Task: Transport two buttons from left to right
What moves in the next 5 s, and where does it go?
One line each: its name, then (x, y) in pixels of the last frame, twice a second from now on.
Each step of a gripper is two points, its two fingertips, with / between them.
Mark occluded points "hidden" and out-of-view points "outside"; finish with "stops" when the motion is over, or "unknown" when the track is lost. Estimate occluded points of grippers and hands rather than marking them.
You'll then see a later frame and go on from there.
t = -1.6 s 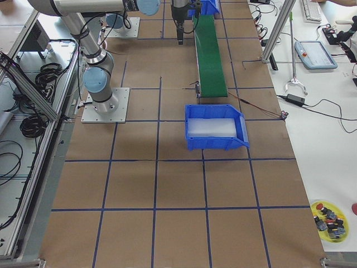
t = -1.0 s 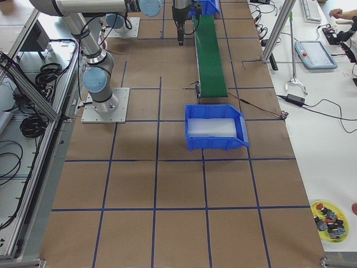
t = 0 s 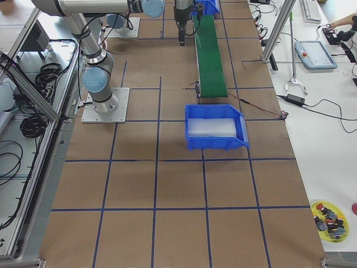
robot's left gripper: outside outside outside outside outside (188, 0)/(188, 6) (188, 6)/(188, 12) (188, 7)/(188, 12) (187, 8)/(187, 10) (187, 2)/(187, 4) outside

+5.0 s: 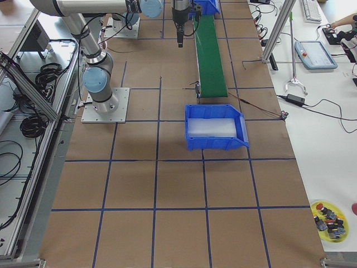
yellow-capped push button: hidden hidden hidden hidden hidden (205, 22) (205, 24) (205, 25) (205, 27) (206, 29) (206, 31)
robot's left gripper: outside outside (200, 1)/(201, 3) (206, 16)/(206, 18) (206, 23)/(206, 25) (207, 19)/(208, 24) (207, 10)/(209, 17) outside/(210, 4) outside outside outside

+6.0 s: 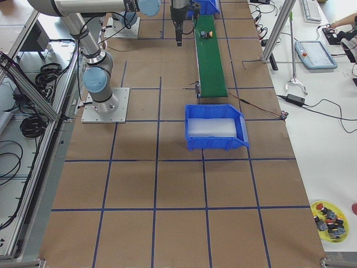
yellow-capped push button: (206, 35) (207, 37) (207, 38) (207, 39) (208, 41) (208, 43) (208, 45) (209, 47) (209, 49) (209, 51) (209, 53)
robot's left gripper: (198, 3)/(198, 9) (198, 5)/(198, 10) (197, 7)/(198, 10) (199, 4)/(199, 6) outside outside outside outside/(204, 1) (202, 9)/(204, 12) (202, 17)/(203, 20) (204, 18)/(206, 22)
robot's right gripper: (180, 36)/(179, 46) (180, 35)/(179, 46) (179, 37)/(178, 48) (178, 40)/(177, 50) (180, 40)/(179, 50) (182, 40)/(182, 51) (183, 40)/(182, 51) (186, 42)/(185, 53) (195, 47)/(195, 58) (199, 48)/(199, 59) (201, 48)/(201, 59)

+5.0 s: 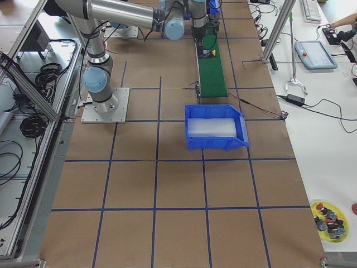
yellow-capped push button: (209, 54) (209, 56) (210, 57) (210, 59) (211, 62) (211, 64) (212, 67) (212, 69) (212, 71) (213, 73) (217, 70)
robot's left gripper: (204, 18)/(206, 22) (205, 7)/(208, 14) outside/(205, 0) outside outside stops
robot's right gripper: (201, 48)/(201, 59) (201, 47)/(201, 58) (201, 48)/(201, 59) (205, 52)/(205, 63) (213, 56)/(214, 67) (214, 62)/(214, 73) (213, 63)/(214, 75) (212, 65)/(213, 76) (210, 69)/(210, 80) (210, 73)/(210, 80) (216, 71)/(216, 76)

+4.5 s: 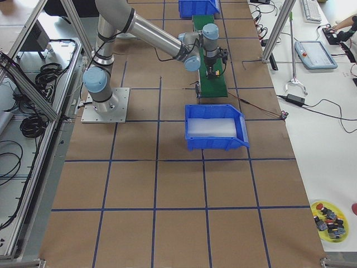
yellow-capped push button: (213, 74) (217, 70) (221, 89) (221, 107) (213, 120) (208, 124) (203, 129) (201, 131) stops
red-capped push button: hidden hidden hidden (209, 43) (209, 45) (209, 47) (210, 49) (210, 51) (210, 53) (211, 55) (211, 58)
robot's right gripper: (210, 73)/(210, 80) (216, 72)/(216, 76) (223, 85)/(223, 90) (218, 110)/(219, 116) (211, 121)/(211, 127) (204, 125)/(204, 131) (200, 128)/(200, 134) (199, 130)/(199, 137) (202, 123)/(202, 136) (209, 112)/(210, 127) (207, 89)/(207, 103)

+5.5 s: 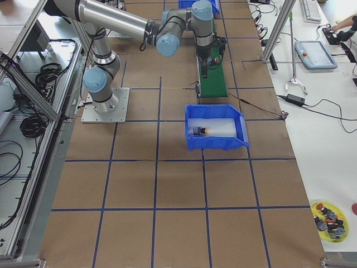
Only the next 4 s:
red-capped push button: (212, 60) (212, 63) (213, 66) (213, 68) (213, 71) (214, 73) (215, 71) (220, 83) (227, 102)
robot's right gripper: (206, 67)/(205, 79) (201, 56)/(202, 66) (201, 58)/(202, 69) (209, 61)/(210, 72) (214, 66)/(214, 76) (213, 71)/(213, 80) (214, 72)/(214, 77) (220, 71)/(220, 77) (227, 98)/(228, 104)

